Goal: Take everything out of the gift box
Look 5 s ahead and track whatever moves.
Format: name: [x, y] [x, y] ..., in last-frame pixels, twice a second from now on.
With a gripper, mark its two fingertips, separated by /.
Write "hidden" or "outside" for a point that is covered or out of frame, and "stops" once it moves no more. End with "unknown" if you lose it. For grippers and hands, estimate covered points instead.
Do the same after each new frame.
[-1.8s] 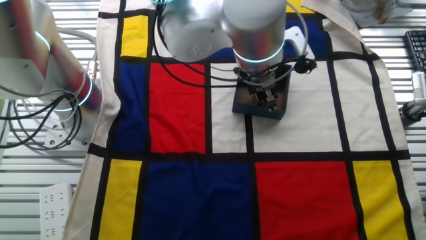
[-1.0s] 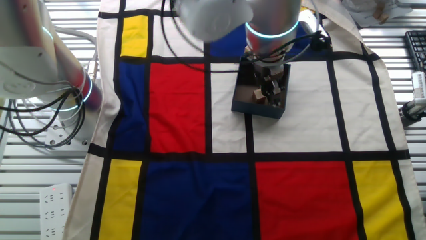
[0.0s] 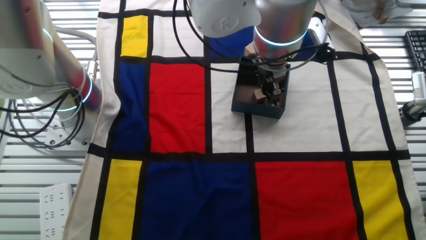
small wooden cube: [260, 96] [260, 96] [260, 96] [259, 97] [258, 97] [257, 97] [257, 97] [255, 97] [252, 96] [250, 95] [253, 98]
gripper: [263, 85]/[270, 102] [264, 87]/[268, 100] [263, 87]/[268, 100] [260, 89]/[264, 101] [256, 90]/[260, 102] [257, 92]/[260, 101] [258, 92]/[260, 99] [254, 82]/[257, 90] [249, 78]/[253, 86] [250, 89]/[255, 97] [254, 94]/[260, 101]

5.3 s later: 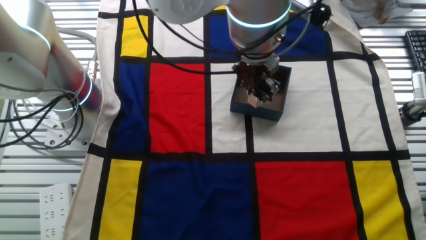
small wooden cube: [254, 100] [254, 93] [256, 63] [258, 40] [255, 28] [254, 20] stops
gripper: [253, 95]/[260, 101] [252, 88]/[260, 93] [260, 56]/[266, 62] [258, 28]/[260, 36] [255, 14]/[254, 22] stops

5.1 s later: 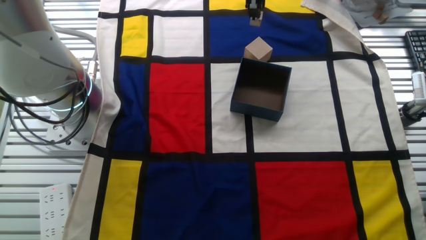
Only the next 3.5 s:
small wooden cube: [256, 20] [252, 25] [244, 34] stops
gripper: [257, 15]/[256, 22] [257, 15]/[256, 21] [258, 8]/[255, 26] [257, 9]/[256, 26] [257, 11]/[256, 26] [258, 22]/[259, 38] [254, 32]/[258, 50] [253, 33]/[258, 51]

